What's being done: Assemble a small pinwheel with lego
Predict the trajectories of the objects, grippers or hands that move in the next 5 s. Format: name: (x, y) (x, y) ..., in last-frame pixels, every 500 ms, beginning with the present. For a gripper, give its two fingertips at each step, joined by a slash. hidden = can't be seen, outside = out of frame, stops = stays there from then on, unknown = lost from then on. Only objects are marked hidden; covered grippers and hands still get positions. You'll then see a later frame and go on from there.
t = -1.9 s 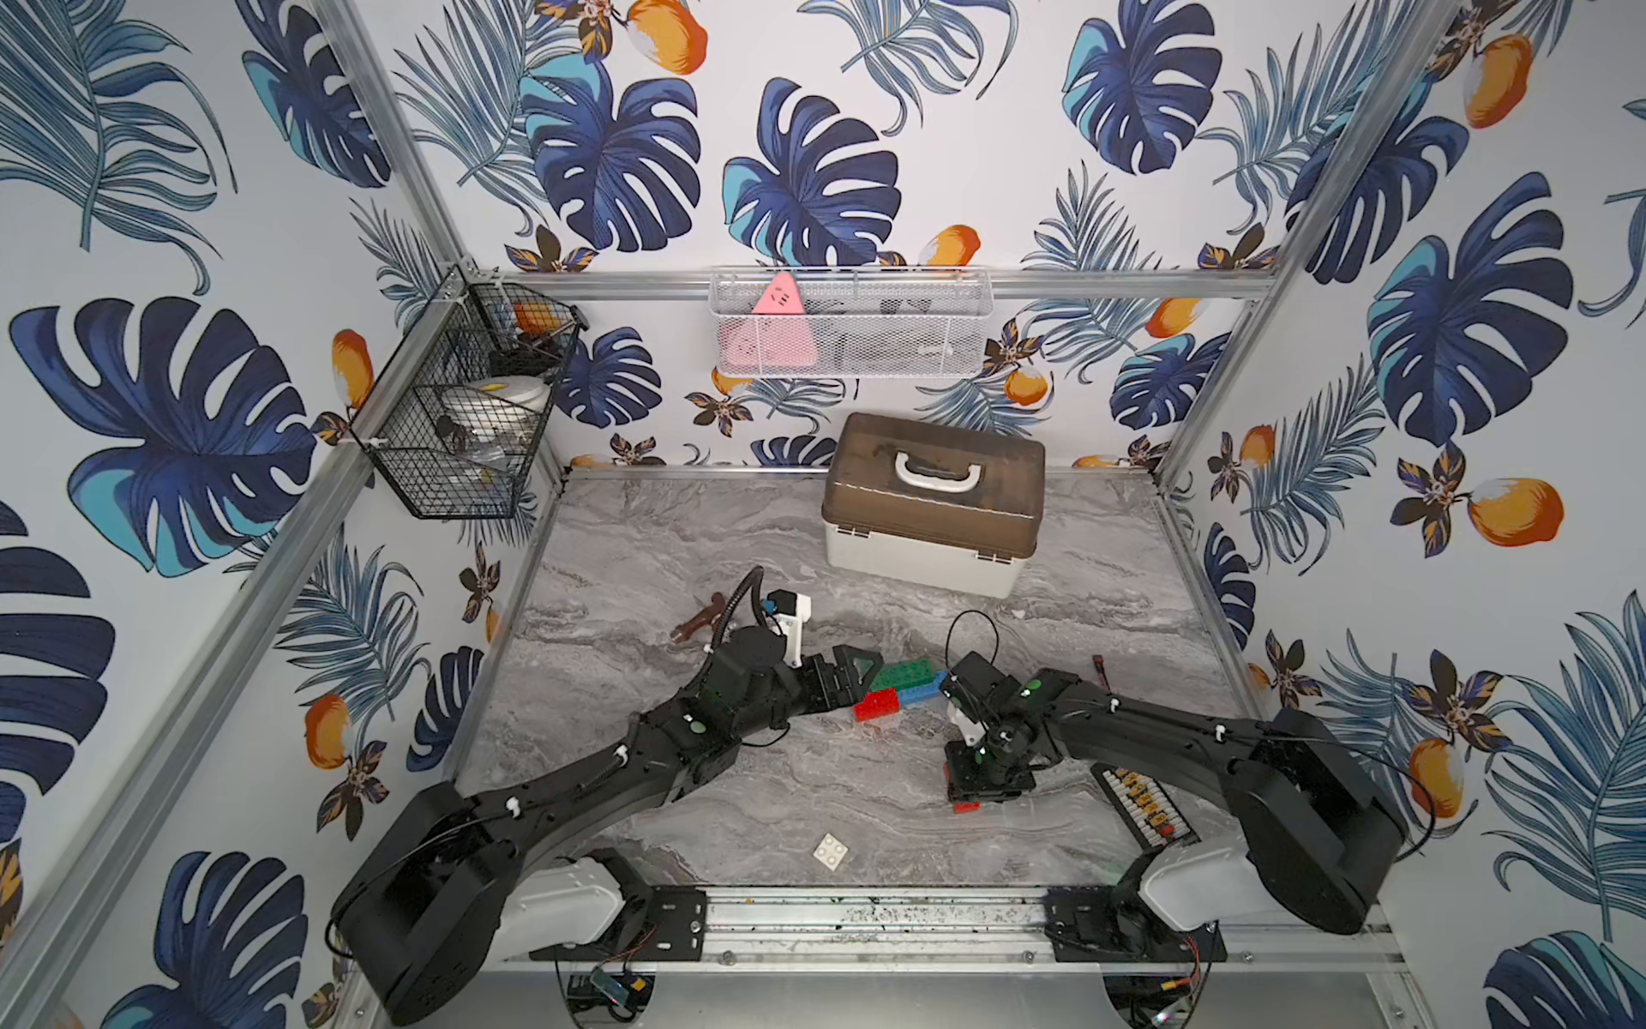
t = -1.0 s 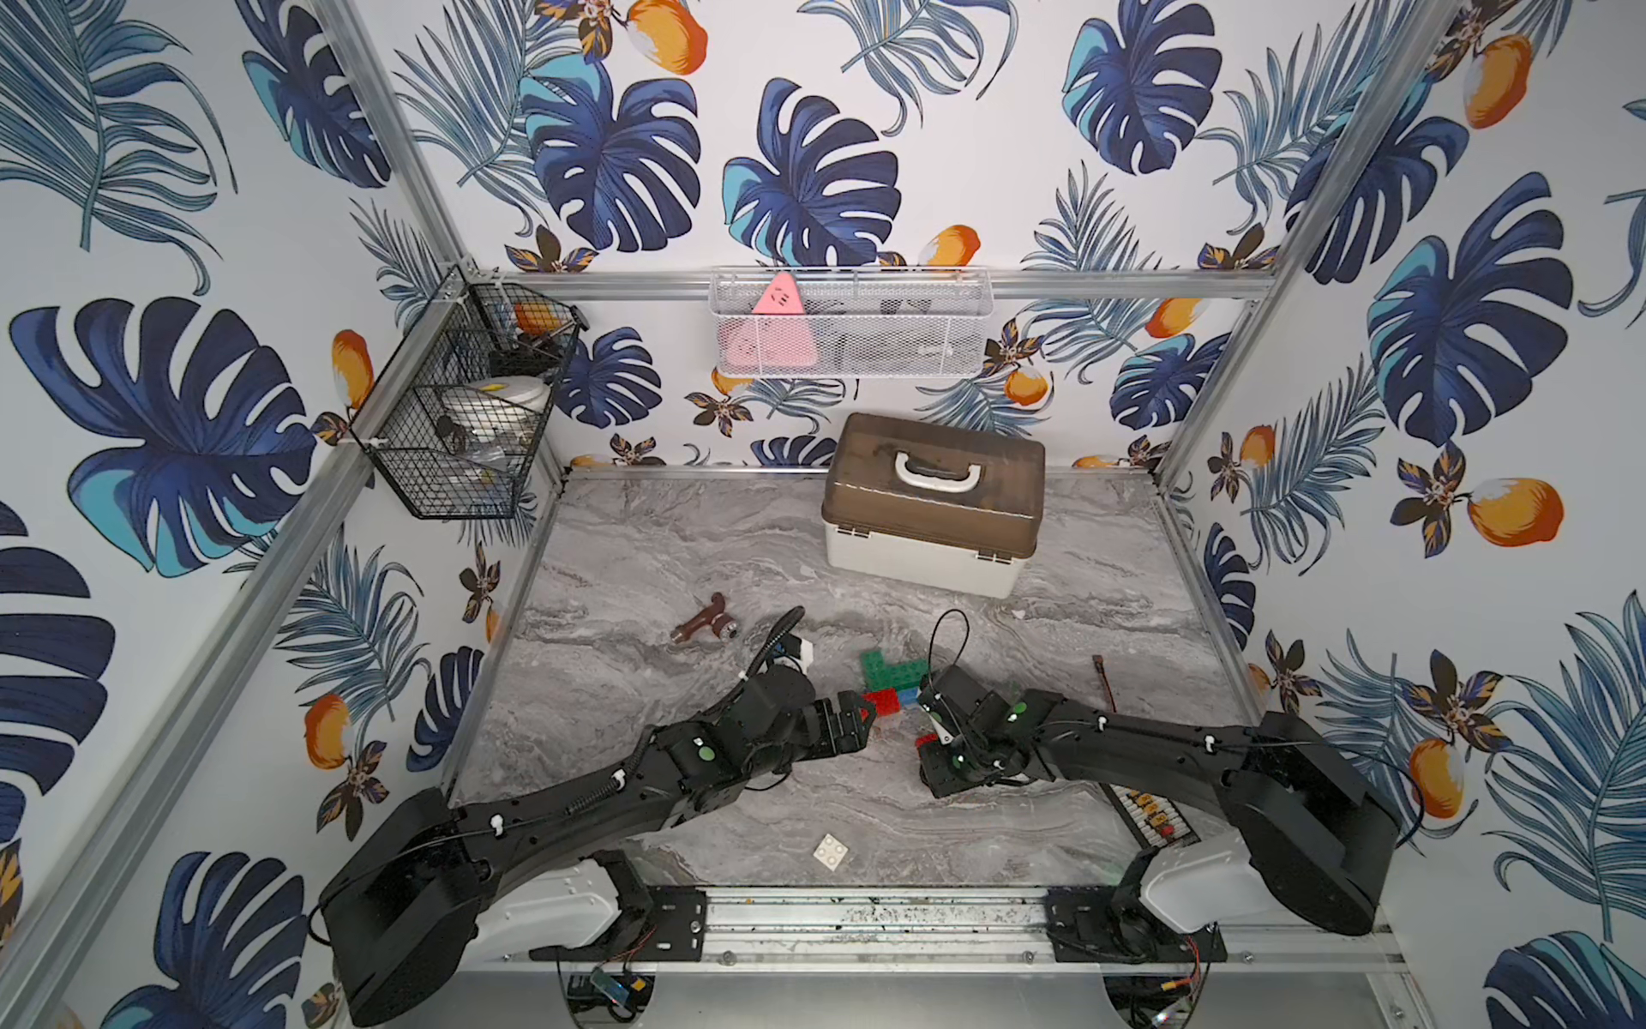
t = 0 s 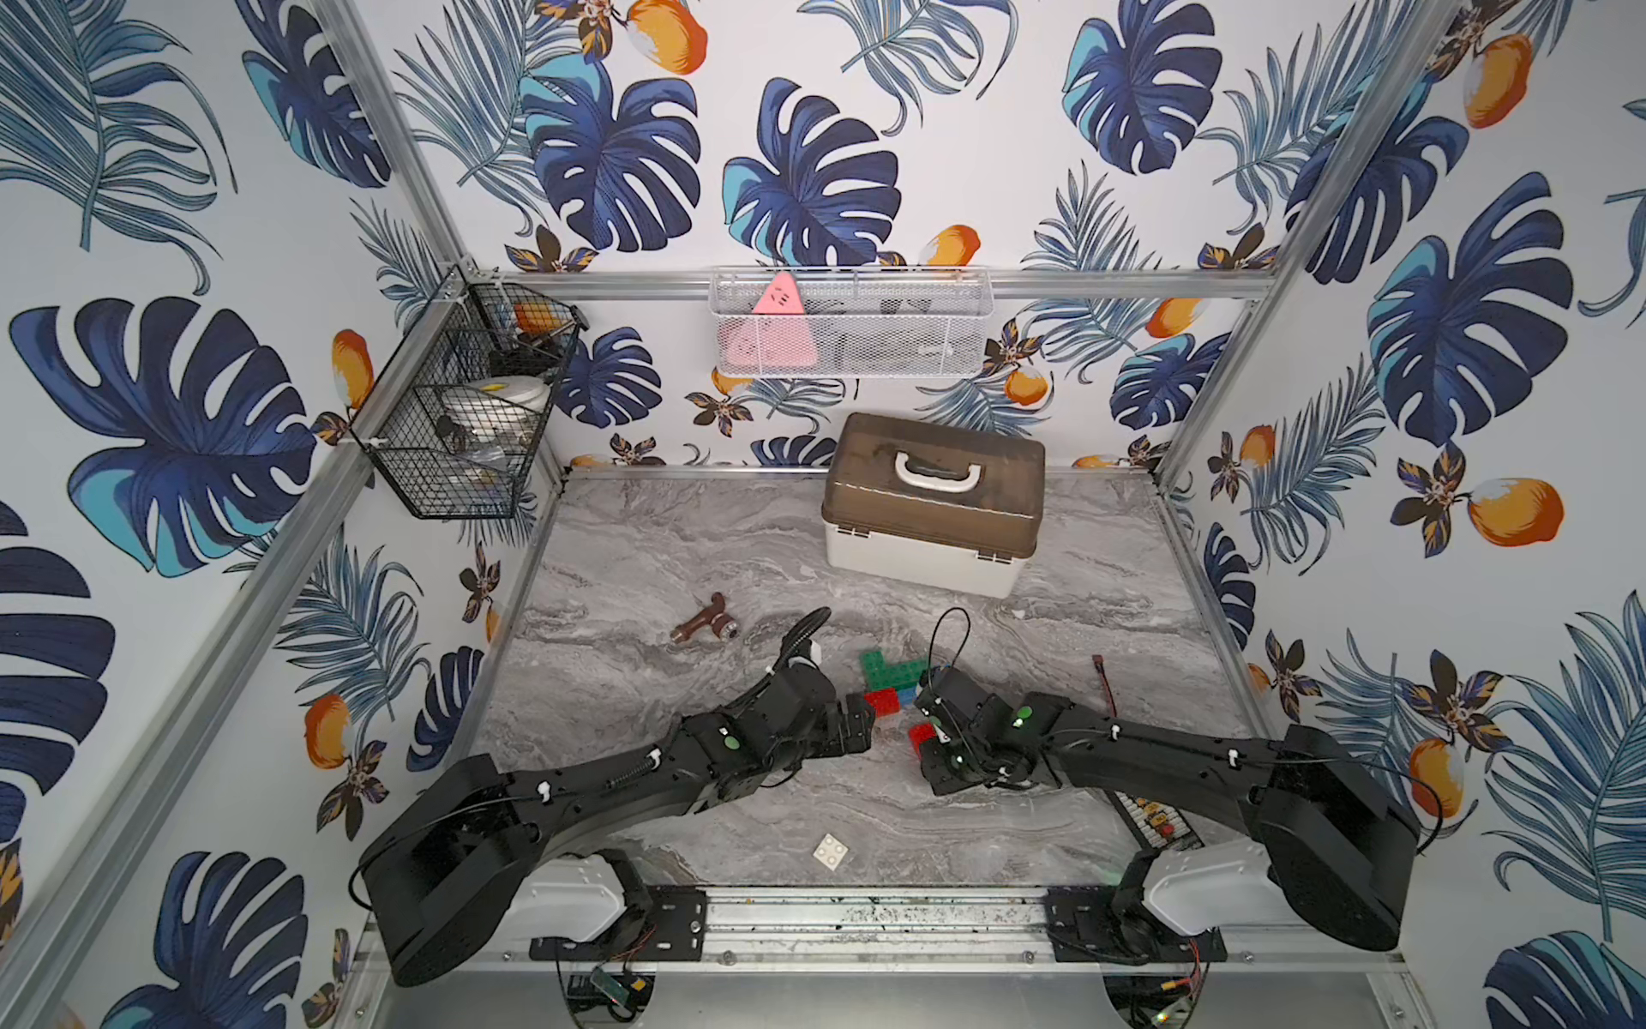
red lego brick: (926, 738) hidden (908, 707) stops
robot's left gripper: (815, 720)/(874, 714) (825, 684)/(883, 688) (844, 681)/(899, 689) (845, 682)/(897, 689) (838, 685)/(888, 690) (850, 681)/(897, 683) (858, 677)/(898, 679) stops
robot's right gripper: (925, 770)/(945, 764) (917, 730)/(937, 726) (909, 727)/(929, 724) (904, 727)/(923, 723) (902, 728)/(921, 723) (902, 725)/(921, 722) (904, 721)/(922, 717) (908, 715)/(927, 712) stops

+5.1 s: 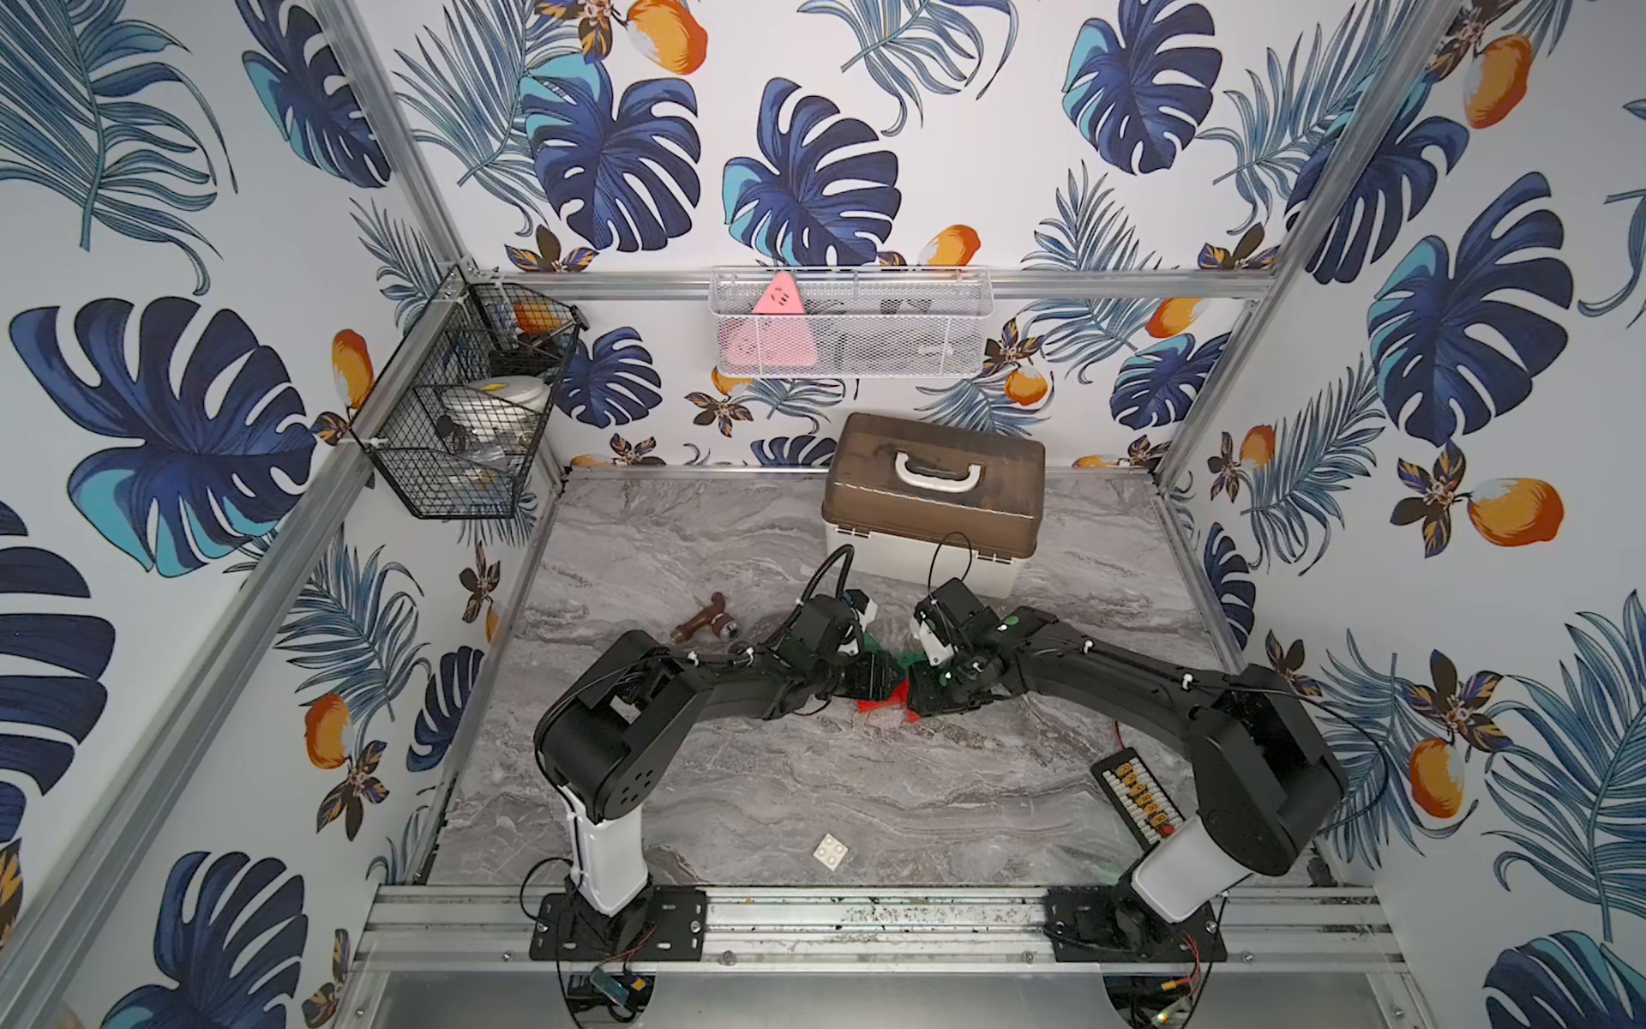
red lego brick: (874, 700) (872, 697) (869, 695) (869, 695) (869, 695) (869, 695) (869, 695) (869, 695) (880, 712) (900, 751) (900, 751)
green lego brick: hidden hidden (877, 653) (874, 651) hidden (880, 628) (880, 628) (880, 628) (876, 620) (849, 614) (841, 671)
robot's left gripper: (867, 679)/(898, 682) (856, 675)/(898, 677) (829, 637)/(880, 627) (766, 655)/(813, 631) (772, 677)/(816, 652) (832, 623)/(878, 636) (851, 606)/(876, 636) (860, 625)/(875, 651) (876, 620)/(880, 627) (839, 596)/(844, 602) (832, 677)/(842, 677)
robot's right gripper: (910, 704)/(932, 701) (908, 691)/(923, 691) (899, 665)/(916, 665) (841, 641)/(868, 634) (847, 657)/(870, 648) (895, 618)/(921, 614) (929, 675)/(952, 677) (932, 694)/(947, 700) (939, 665)/(950, 672) (941, 648)/(951, 654) (946, 647)/(957, 652)

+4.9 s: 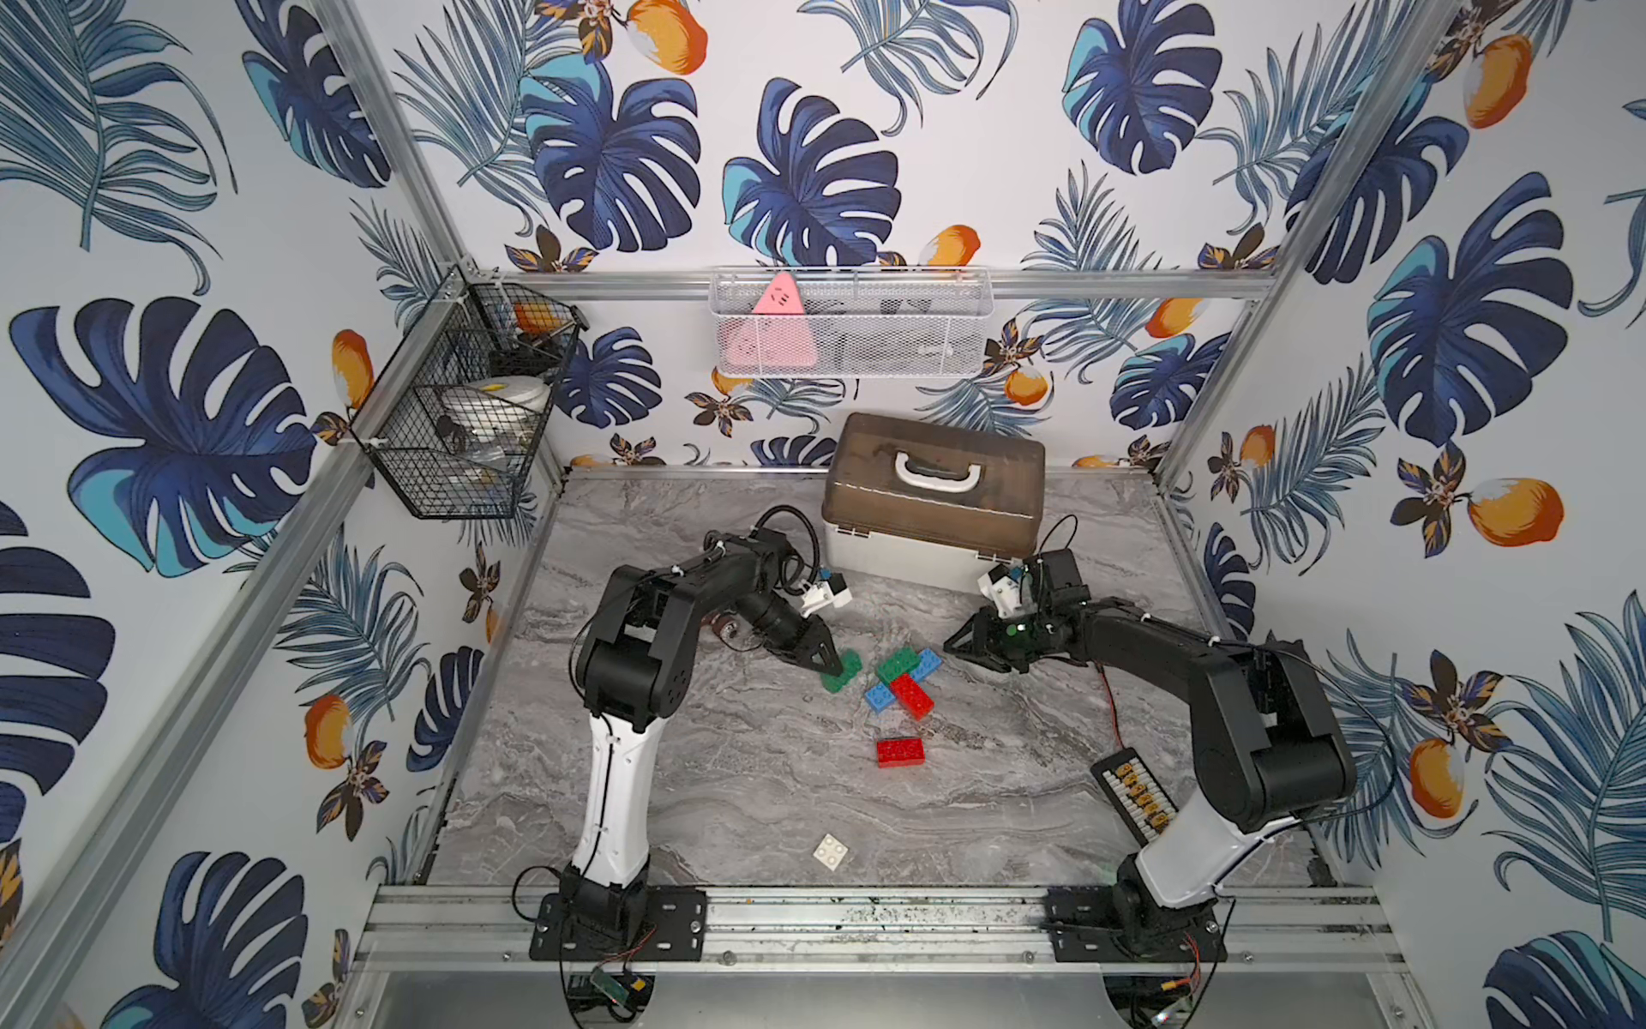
green lego brick: (841, 671) (840, 671) (839, 671) (838, 671) (837, 686) (836, 701) (820, 703) (811, 698) (812, 694) (813, 692) (815, 679)
robot's left gripper: (832, 671)/(840, 673) (796, 655)/(836, 668) (799, 634)/(840, 677) (818, 652)/(846, 682) (823, 661)/(836, 675) (838, 692)/(846, 694) (805, 708)/(842, 708) (762, 674)/(813, 697) (789, 674)/(829, 704) (784, 691)/(813, 718) (788, 684)/(807, 708)

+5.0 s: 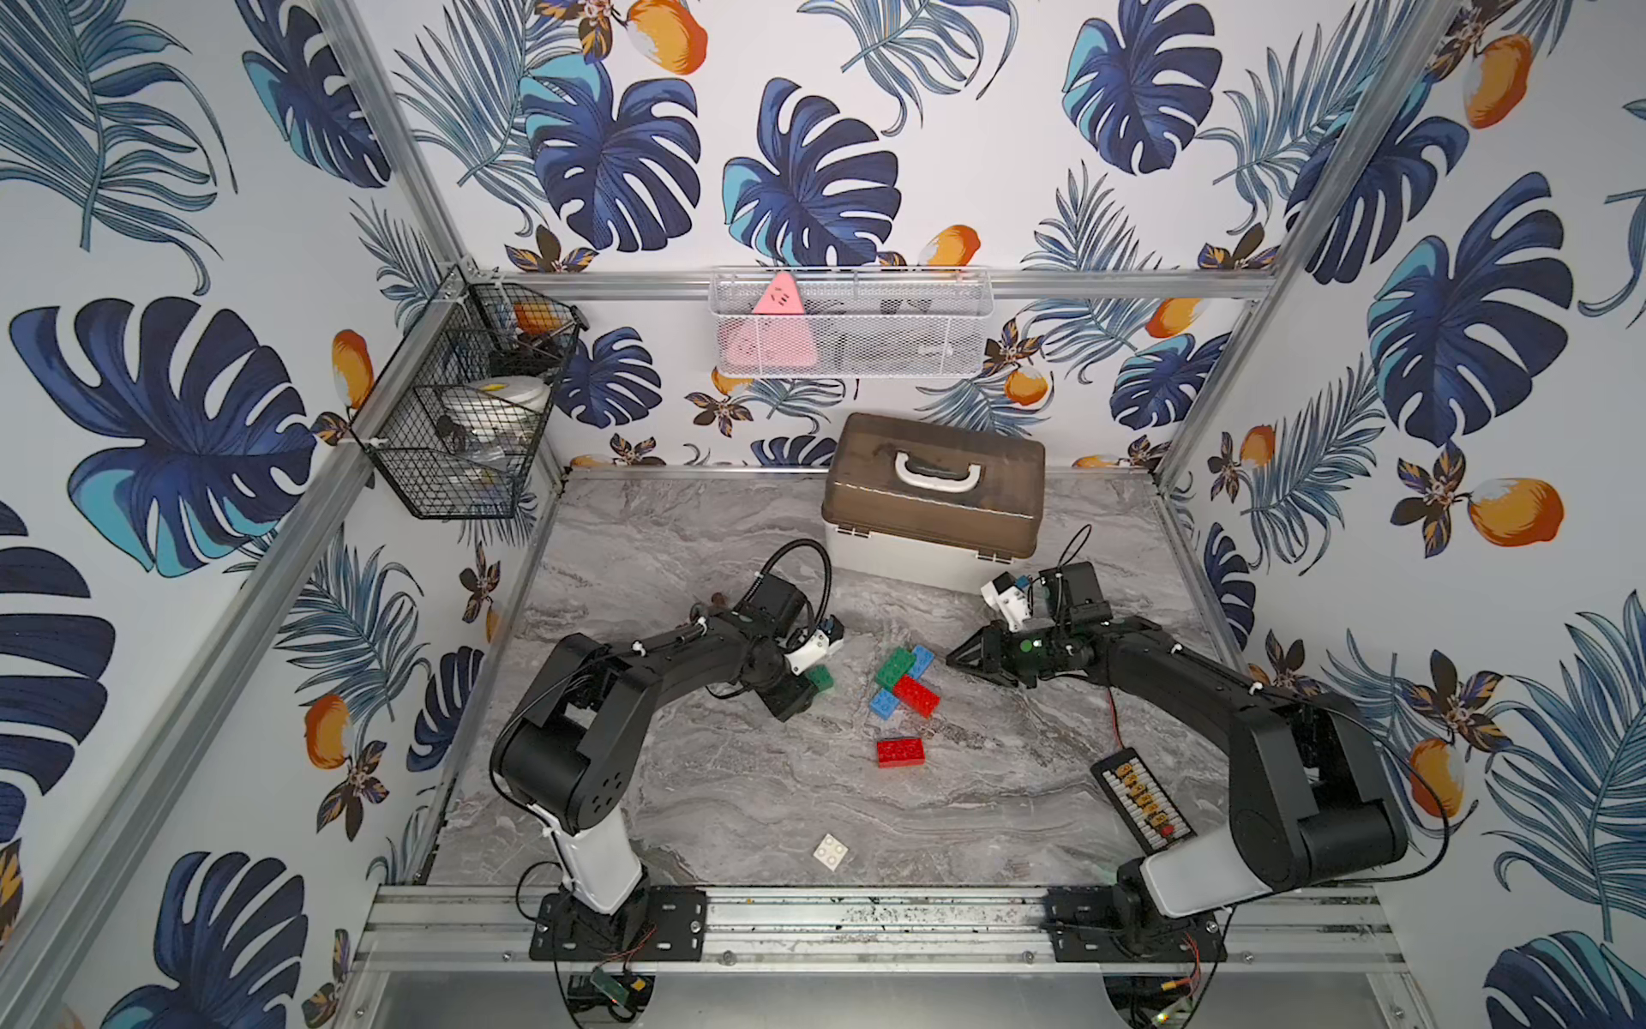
green lego brick: (815, 679) (826, 682) (851, 687) (872, 690) stops
robot's left gripper: (788, 684)/(807, 708) (807, 682)/(815, 700) (838, 688)/(838, 709) (857, 682)/(851, 702) stops
robot's right gripper: (948, 660)/(956, 664) (948, 659)/(957, 663) (925, 668)/(932, 673) (889, 689)/(893, 694) stops

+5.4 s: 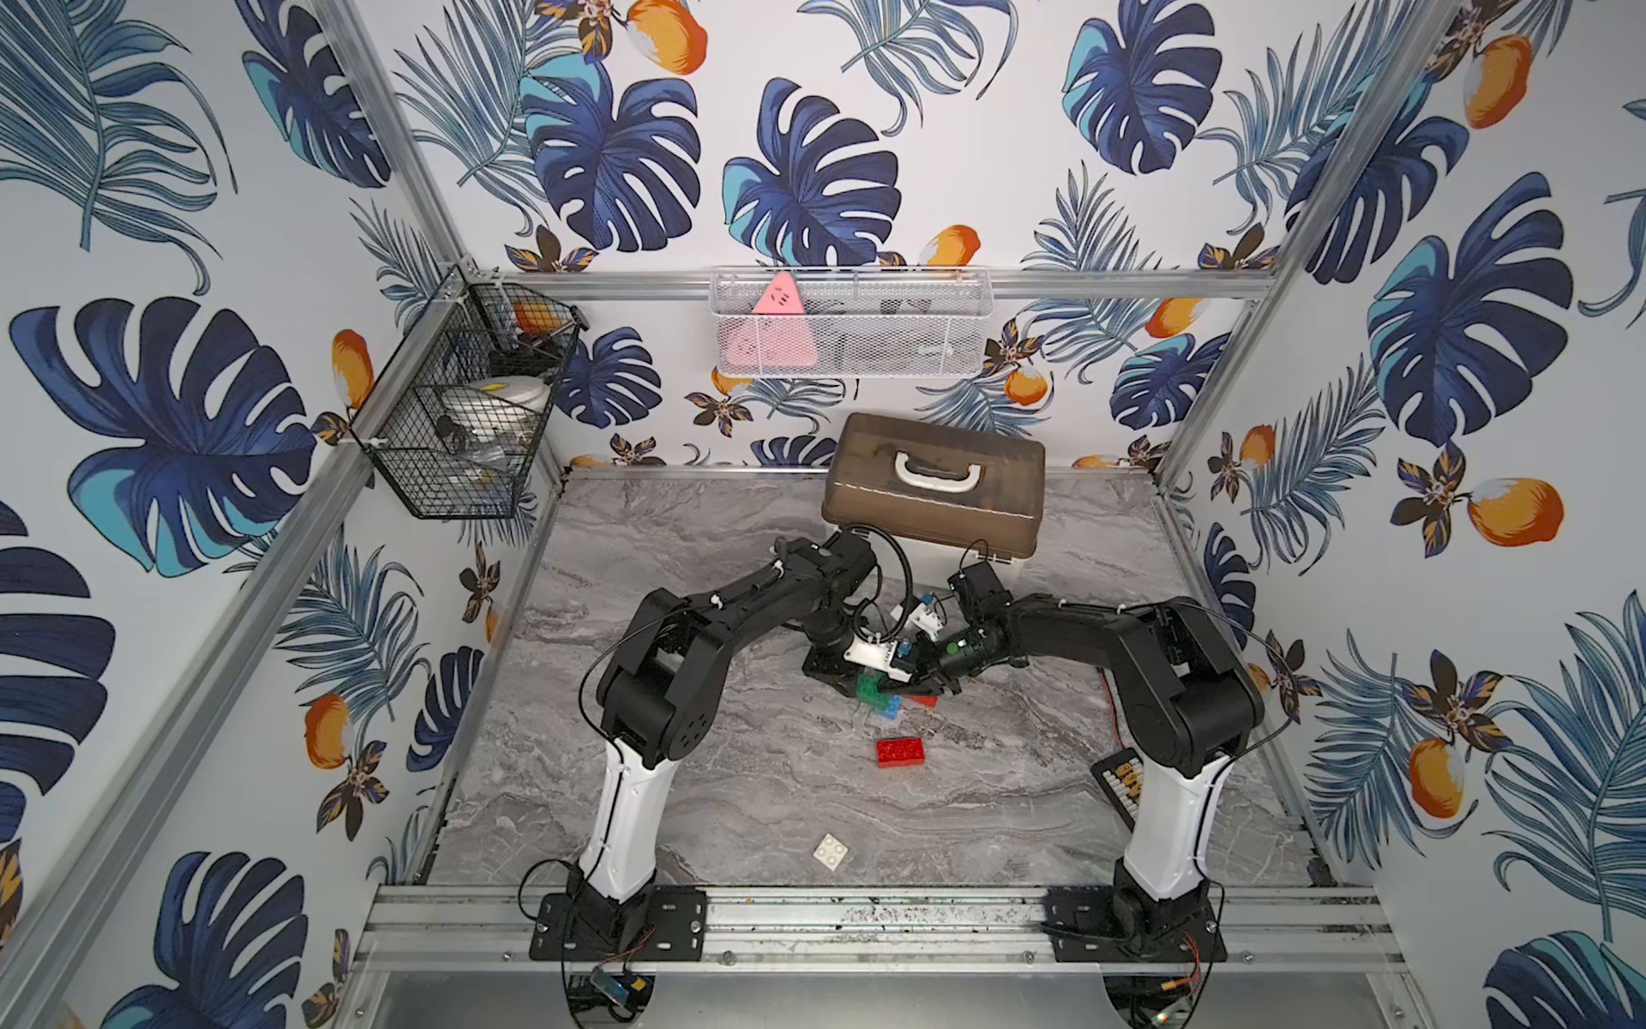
robot's left gripper: (860, 674)/(853, 693) (870, 604)/(868, 664) (850, 608)/(877, 652) (853, 698)/(886, 756) (882, 739)/(899, 800) (888, 748)/(894, 795) (894, 742)/(897, 782) (901, 742)/(904, 769) (902, 741)/(905, 766) (888, 750)/(892, 788) (885, 737)/(903, 796)
robot's right gripper: (881, 694)/(883, 696) (880, 671)/(883, 673) (909, 668)/(912, 671) (949, 656)/(955, 658) (977, 653)/(991, 657) (973, 662)/(986, 667) (972, 670)/(985, 675) (972, 678)/(985, 683) (969, 708)/(982, 718) (968, 719)/(981, 730) (957, 722)/(967, 732)

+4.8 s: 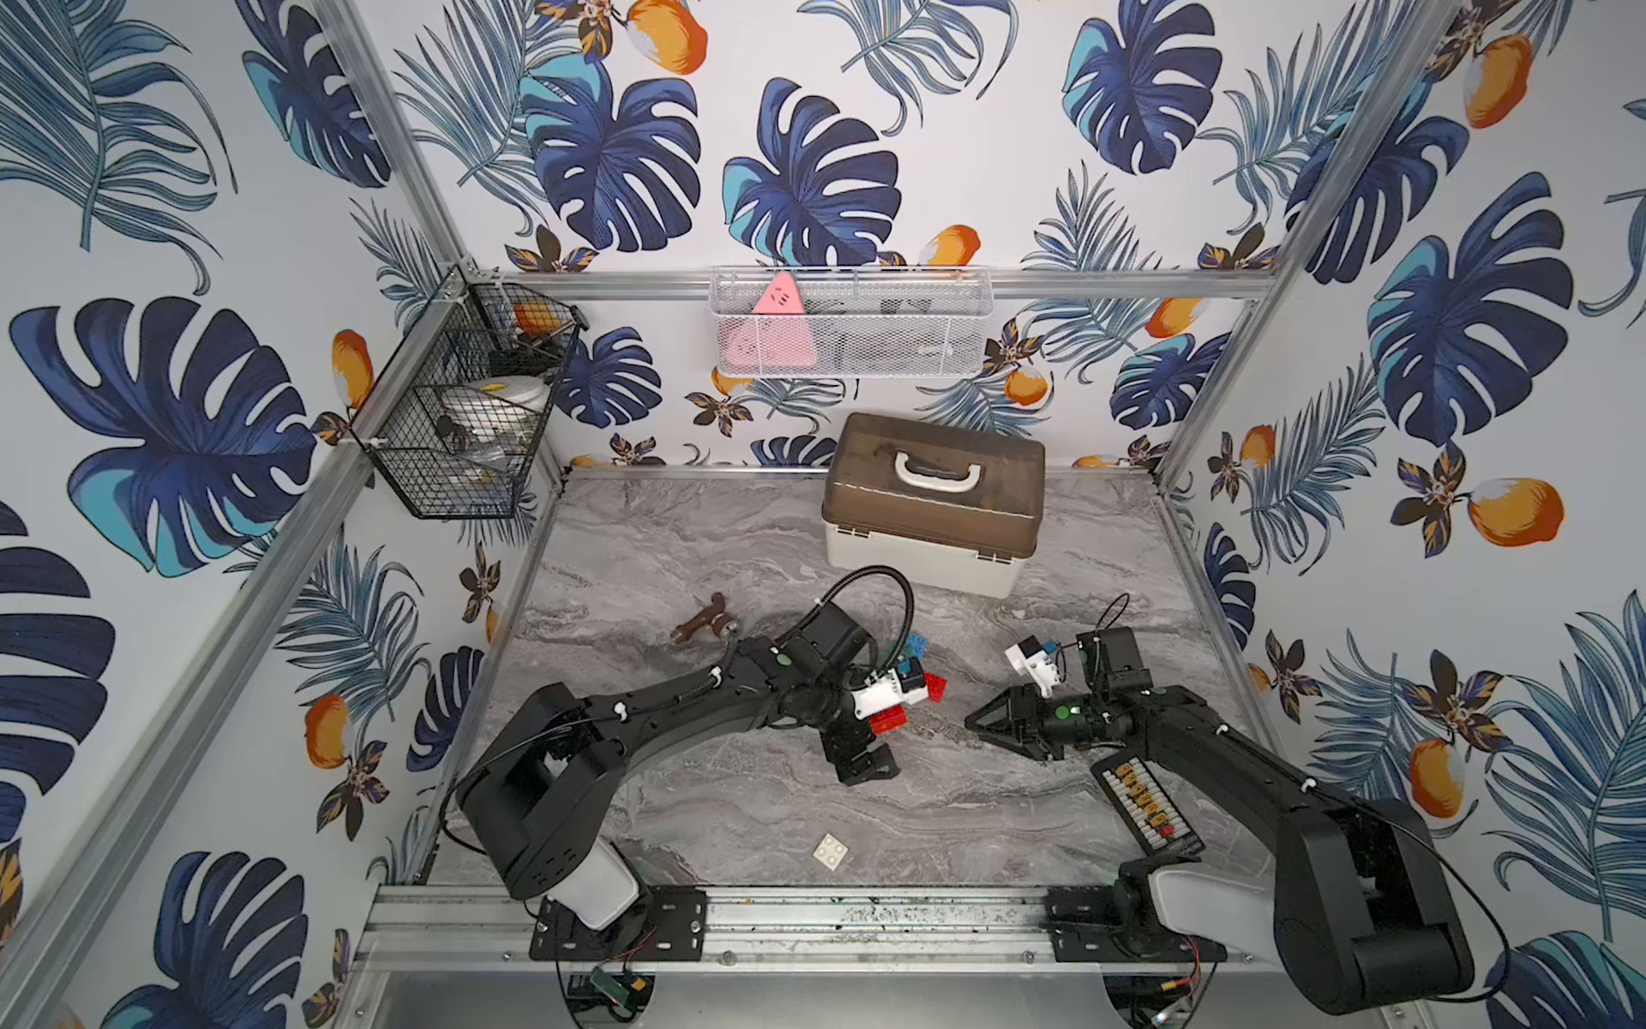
red lego brick: (887, 718) (898, 736) (890, 761) (892, 769) hidden hidden hidden hidden hidden hidden hidden
robot's left gripper: (876, 717)/(896, 777) (887, 736)/(907, 795) (892, 737)/(912, 796) (881, 738)/(909, 801) (867, 744)/(922, 787) (884, 790)/(917, 820) (879, 786)/(904, 809) (882, 783)/(920, 814) (868, 771)/(896, 792) (884, 769)/(897, 780) (887, 723)/(904, 734)
robot's right gripper: (966, 722)/(979, 734) (920, 740)/(935, 750) (914, 736)/(930, 746) (929, 722)/(946, 733) (957, 708)/(973, 721) (971, 707)/(985, 720) (973, 711)/(986, 723) (973, 708)/(986, 720) (974, 712)/(987, 724) (972, 704)/(985, 716) (956, 659)/(968, 669)

